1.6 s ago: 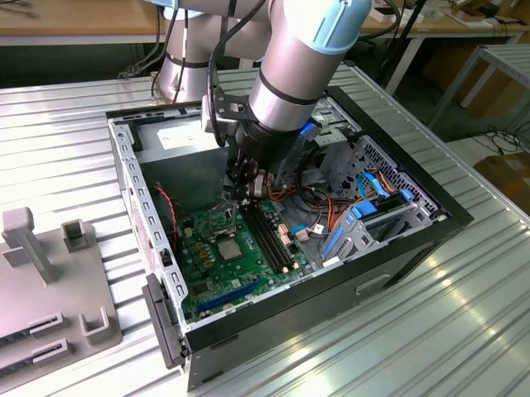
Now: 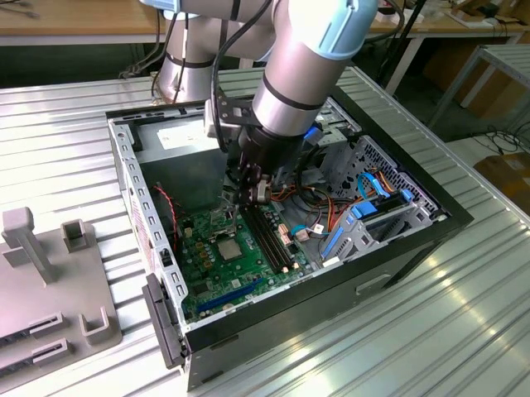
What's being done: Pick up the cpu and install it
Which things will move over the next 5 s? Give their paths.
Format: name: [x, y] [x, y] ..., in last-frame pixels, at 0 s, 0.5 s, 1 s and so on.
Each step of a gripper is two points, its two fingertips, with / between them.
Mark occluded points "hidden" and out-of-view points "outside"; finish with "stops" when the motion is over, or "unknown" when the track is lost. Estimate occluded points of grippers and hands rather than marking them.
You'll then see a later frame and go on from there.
metal CPU socket retention frame: [220, 222] [220, 222] [220, 222] [220, 222] [220, 222] [220, 223] [222, 230] [228, 246] stops

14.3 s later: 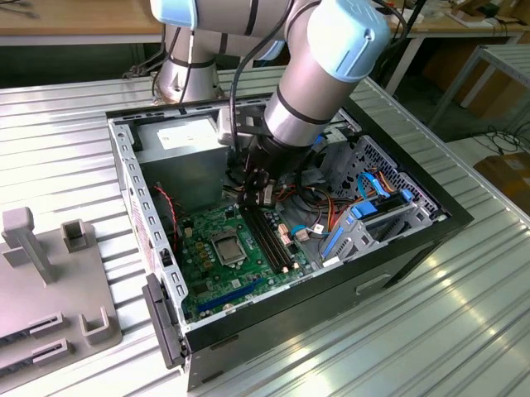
gripper: [243, 201]/[243, 202] [243, 199]/[244, 199] [240, 195]/[240, 195] [237, 196]/[237, 196] [237, 199]/[237, 199] [239, 204]/[239, 204] [241, 208]/[241, 208] stops

